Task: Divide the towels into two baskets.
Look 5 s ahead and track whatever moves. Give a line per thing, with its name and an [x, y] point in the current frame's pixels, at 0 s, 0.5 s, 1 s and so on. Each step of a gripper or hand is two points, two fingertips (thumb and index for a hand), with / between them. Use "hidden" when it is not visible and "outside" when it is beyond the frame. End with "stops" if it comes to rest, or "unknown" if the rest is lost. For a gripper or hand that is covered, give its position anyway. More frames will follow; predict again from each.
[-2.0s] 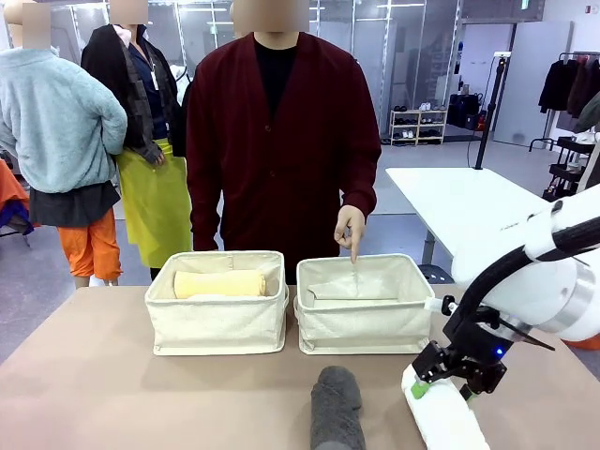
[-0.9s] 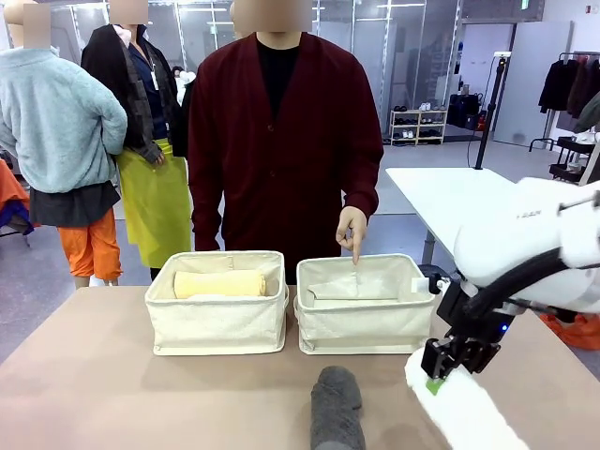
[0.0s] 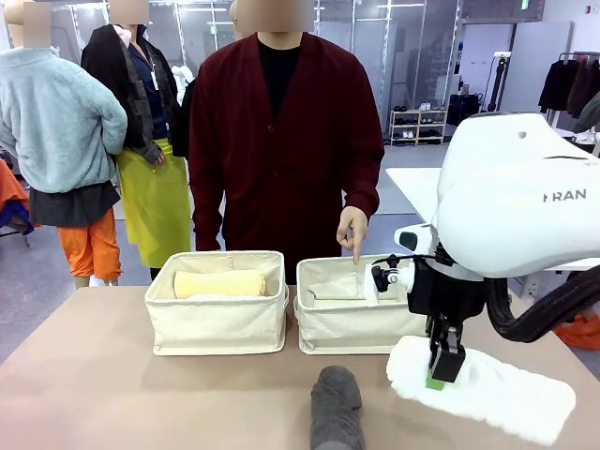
white rolled towel: [481, 389] [475, 373] [418, 306] [383, 272] [365, 280] [353, 294] [347, 303] stops
person's hand: [338, 241]/[356, 264] [339, 241]/[357, 264] outside outside outside outside outside outside [332, 277]/[339, 291] [335, 276]/[343, 291] [339, 274]/[348, 289]
robot's right gripper: [431, 373]/[432, 391] [428, 362]/[429, 381] [379, 295]/[383, 311] [354, 263]/[358, 276] [342, 256]/[348, 283] [344, 259]/[350, 288] [346, 259]/[352, 288] [344, 259]/[350, 288] [365, 256]/[367, 284] [429, 283]/[423, 304] [521, 302]/[528, 297]

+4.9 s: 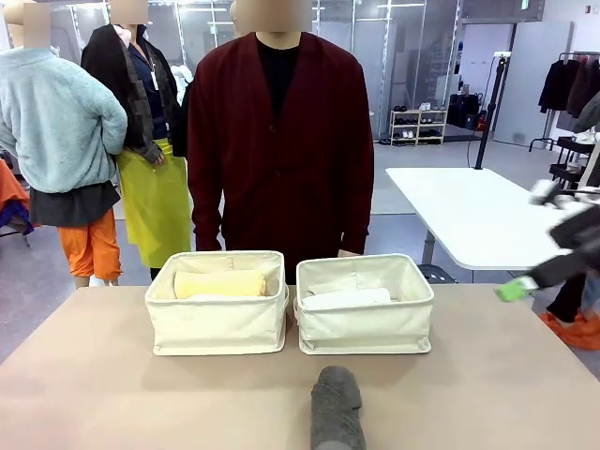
person's hand: [337, 276]/[346, 291] [347, 266]/[356, 284] [354, 252]/[366, 274] [354, 239]/[373, 265] [350, 238]/[370, 265] [342, 241]/[364, 267] [337, 240]/[359, 266] [333, 236]/[355, 263] stops
robot's right gripper: [494, 296]/[496, 296] [591, 341]/outside [589, 345]/outside [590, 345]/outside [589, 346]/outside [519, 349]/[502, 320] [441, 358]/[405, 334] [395, 384]/[352, 364] [374, 415]/[330, 395] [355, 419]/[311, 399] [330, 419]/[320, 415]

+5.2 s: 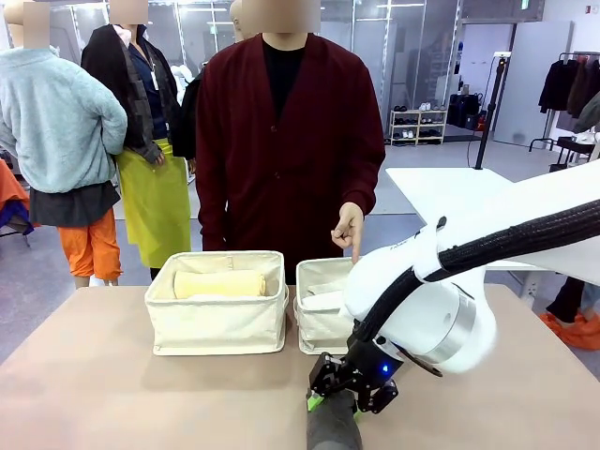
dark gray rolled towel: [333, 417] [336, 414] [367, 388] [383, 364] [394, 332] [393, 291] [372, 259] [359, 254] [350, 272] [343, 285] [343, 285]
person's hand: [334, 235]/[354, 263] [334, 235]/[354, 263] [335, 235]/[354, 263] [335, 236]/[354, 263] [334, 236]/[353, 263] [333, 235]/[351, 263] [332, 233]/[347, 261] [329, 239]/[343, 263] [332, 255]/[344, 275] [326, 262]/[336, 281] outside
robot's right gripper: [342, 422]/[310, 409] [335, 416]/[315, 409] [351, 379]/[331, 383] [367, 344]/[364, 362] [373, 343]/[370, 360] [377, 267]/[381, 284] [357, 246]/[363, 259] [345, 242]/[350, 260] [348, 241]/[353, 265] [350, 235]/[356, 261] [349, 236]/[354, 261]

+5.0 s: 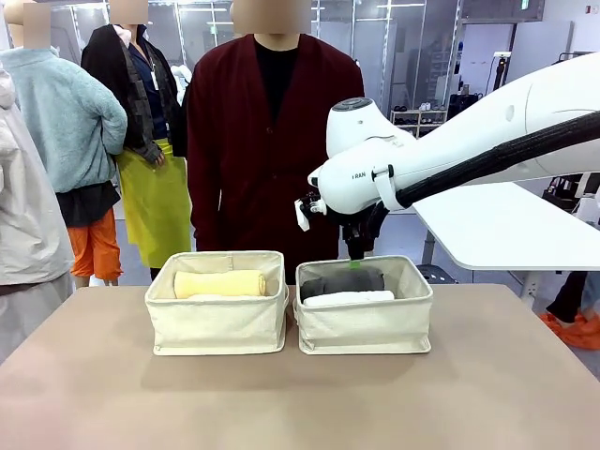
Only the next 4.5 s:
robot's right gripper: [349, 236]/[354, 261] [351, 239]/[354, 262] [429, 252]/[429, 266] [568, 302]/[579, 292] outside outside stops

